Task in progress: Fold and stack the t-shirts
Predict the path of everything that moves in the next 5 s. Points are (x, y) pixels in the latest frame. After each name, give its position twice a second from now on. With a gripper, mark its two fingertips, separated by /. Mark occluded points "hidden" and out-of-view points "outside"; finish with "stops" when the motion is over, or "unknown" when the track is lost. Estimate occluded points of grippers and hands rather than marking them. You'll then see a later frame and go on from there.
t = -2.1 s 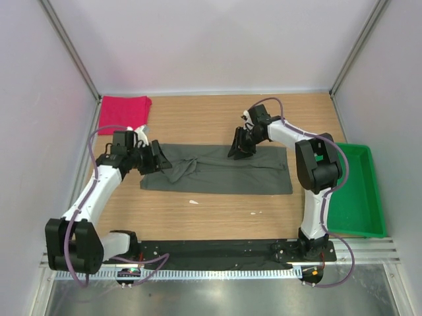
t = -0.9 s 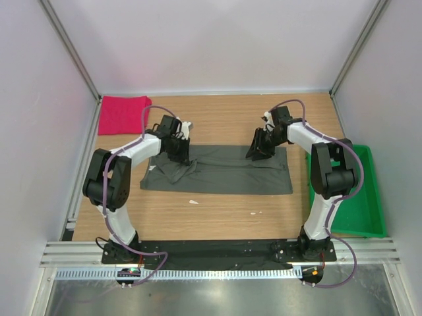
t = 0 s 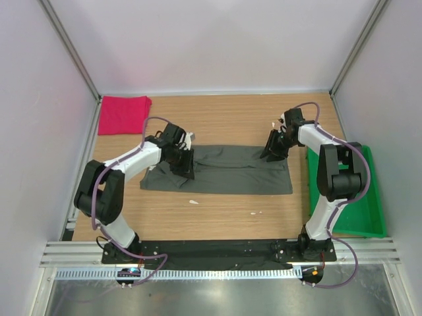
robot's left gripper: (190, 177)/(194, 177) (169, 157)/(178, 154) (163, 154)/(169, 151) (167, 168)/(172, 165) (165, 173)/(169, 170) (162, 169)/(169, 164) (193, 157)/(199, 155) (204, 172)/(208, 170) (201, 163)/(208, 161) (204, 165)/(209, 164) (197, 167)/(206, 164)
robot's right gripper: (262, 157)/(268, 160) (280, 150)/(287, 153) (281, 147)/(288, 150) (281, 150)/(286, 152) (288, 148)/(288, 148) (287, 145)/(292, 146) (279, 150)/(280, 150) (276, 158)/(277, 158) (277, 159)/(277, 160) (277, 159)/(278, 159) (281, 165)/(283, 166)

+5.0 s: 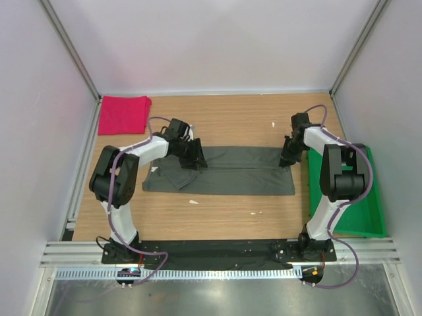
dark grey t-shirt: (220, 171) (220, 171) (220, 171) (219, 170) (224, 168) (217, 164) (207, 163) stops
robot's left gripper: (198, 168)/(207, 165) (180, 157)/(196, 149) (173, 171)/(187, 160) (173, 169)/(188, 159) (178, 146)/(195, 143) (187, 124)/(204, 124) (189, 119)/(206, 122) (176, 96)/(196, 100) (167, 101)/(180, 99) (186, 117)/(188, 115) (189, 126)/(190, 124)
robot's right gripper: (281, 165)/(283, 166) (267, 151)/(288, 153) (242, 161)/(261, 153) (244, 176)/(262, 168) (241, 181)/(261, 178) (211, 191)/(232, 187) (191, 199)/(211, 195) (194, 177)/(216, 170) (229, 131)/(249, 136) (205, 123)/(205, 123) (193, 124)/(193, 124)

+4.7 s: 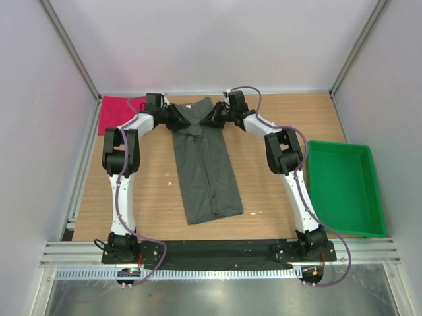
robot's left gripper: (189, 125)/(190, 124) (187, 126)/(189, 124) (187, 125)/(190, 122) (185, 126)/(188, 123) (187, 124)/(189, 120) (181, 111)/(188, 104) (189, 173)/(198, 168) (184, 211)/(192, 204) (186, 214)/(193, 208) (191, 215)/(198, 209) (193, 214)/(200, 208)
robot's right gripper: (199, 124)/(199, 124) (194, 131)/(194, 131) (196, 130)/(196, 130) (191, 132)/(191, 132) (192, 135)/(193, 136) (201, 123)/(208, 126) (232, 167)/(242, 169) (244, 196)/(252, 198) (245, 202)/(251, 204) (244, 203)/(250, 205) (241, 202)/(248, 205)

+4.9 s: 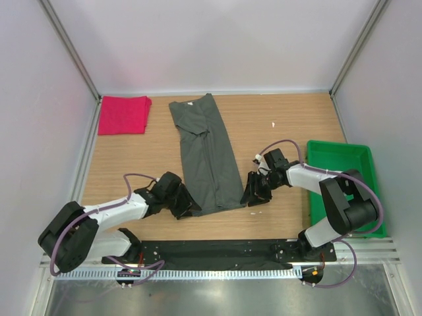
dark grey t-shirt: (208, 157) (208, 157) (208, 158) (209, 166) (210, 163) (209, 154) (209, 150) stops
robot's left gripper: (193, 214)/(200, 208) (197, 212)/(201, 209) (199, 211)/(200, 211) (193, 222)/(193, 222) (191, 218)/(191, 218) (192, 169)/(192, 169) (191, 159)/(191, 159) (190, 156)/(190, 156) (188, 154)/(192, 150) (177, 141)/(185, 135) (201, 155)/(203, 153)
robot's right gripper: (241, 202)/(248, 205) (238, 202)/(245, 204) (240, 206)/(242, 207) (240, 223)/(240, 223) (233, 213)/(233, 213) (224, 165)/(224, 165) (227, 155)/(227, 155) (227, 151)/(227, 151) (229, 147)/(231, 149) (238, 144)/(244, 147) (226, 154)/(226, 154)

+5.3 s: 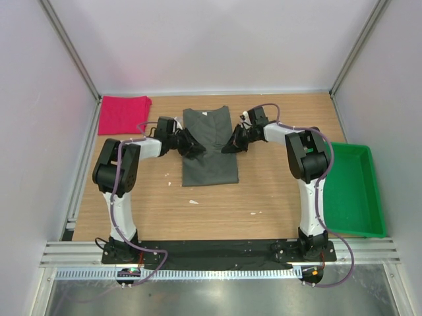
robot's left gripper: (203, 151)/(205, 149) (196, 140)/(198, 138) (190, 133)/(194, 131) (194, 153)/(196, 152) (191, 144)/(194, 142) (201, 176)/(203, 174) (188, 178)/(195, 175) (173, 194)/(181, 185) (175, 190)/(180, 184) (179, 183)/(181, 179) (180, 182)/(181, 181)
robot's right gripper: (223, 151)/(223, 151) (226, 142)/(226, 142) (229, 135)/(230, 135) (224, 147)/(224, 147) (237, 144)/(237, 145) (221, 176)/(222, 176) (236, 191)/(238, 192) (236, 186)/(242, 191) (234, 182)/(239, 187) (233, 180)/(239, 185) (231, 179)/(237, 184)

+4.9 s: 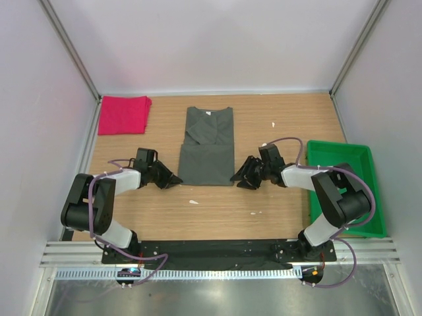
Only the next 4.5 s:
dark grey t-shirt: (208, 147) (208, 147) (207, 150) (208, 164) (204, 180) (201, 185) (202, 178) (201, 172) (202, 168) (202, 167)
robot's left gripper: (180, 182)/(181, 181) (180, 182)/(181, 181) (180, 183)/(180, 183) (180, 189)/(180, 189) (173, 216)/(173, 216) (169, 208)/(169, 208) (175, 177)/(175, 177) (173, 160)/(174, 160) (169, 144)/(175, 140) (164, 136)/(175, 132)
robot's right gripper: (232, 180)/(238, 185) (229, 179)/(235, 183) (231, 182)/(231, 182) (231, 200)/(231, 200) (234, 222)/(234, 222) (228, 204)/(228, 204) (227, 178)/(227, 178) (228, 163)/(228, 163) (224, 138)/(227, 141) (225, 133)/(233, 136)

